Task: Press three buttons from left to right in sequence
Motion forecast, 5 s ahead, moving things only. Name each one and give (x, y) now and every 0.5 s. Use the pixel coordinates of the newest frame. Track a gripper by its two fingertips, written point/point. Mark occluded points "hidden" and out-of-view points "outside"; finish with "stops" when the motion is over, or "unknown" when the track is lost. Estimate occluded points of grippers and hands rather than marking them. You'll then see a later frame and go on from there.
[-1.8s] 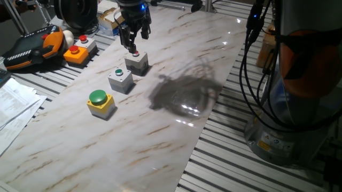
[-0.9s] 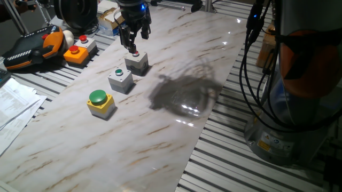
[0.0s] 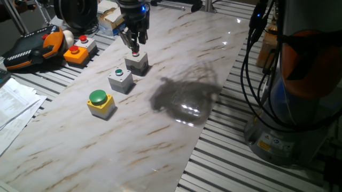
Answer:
black robot gripper: (135, 52)/(143, 43) (135, 52)/(141, 47) (135, 53)/(138, 50) (135, 55)/(138, 53) (135, 53)/(137, 51) (134, 49)/(136, 47) (134, 47)/(137, 45) stops

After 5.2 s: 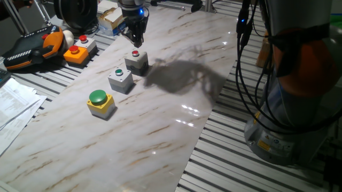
black robot gripper: (137, 47)/(139, 45) (135, 49)/(138, 47) (132, 50)/(138, 45) (130, 51)/(137, 45) (129, 54)/(136, 48) (128, 57)/(136, 51) (128, 58)/(135, 53) stops

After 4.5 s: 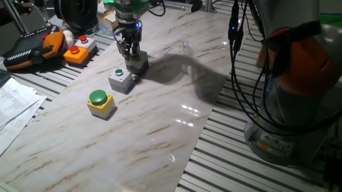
black robot gripper: (128, 60)/(136, 54) (128, 59)/(136, 54) (128, 59)/(136, 54) (124, 60)/(132, 54) (120, 62)/(128, 54) (117, 65)/(125, 57) (116, 69)/(125, 61) (116, 69)/(125, 61) (115, 70)/(123, 62) (110, 75)/(118, 67) (109, 77)/(118, 70)

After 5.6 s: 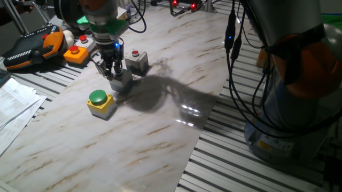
black robot gripper: (110, 79)/(119, 72) (111, 80)/(119, 73) (111, 79)/(119, 73) (111, 80)/(119, 73) (111, 80)/(119, 73) (109, 77)/(118, 70) (106, 78)/(113, 71) (103, 82)/(107, 77) (101, 87)/(104, 84) (99, 90)/(102, 88) (98, 93)/(100, 91)

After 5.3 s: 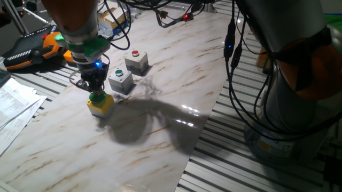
black robot gripper: (97, 95)/(99, 93) (96, 95)/(99, 93) (96, 95)/(99, 93) (96, 96)/(99, 94) (97, 96)/(99, 93) (96, 96)/(98, 94) (95, 97)/(97, 95) (94, 96)/(97, 94) (94, 93)/(97, 91) (94, 91)/(96, 89) (97, 81)/(100, 79)

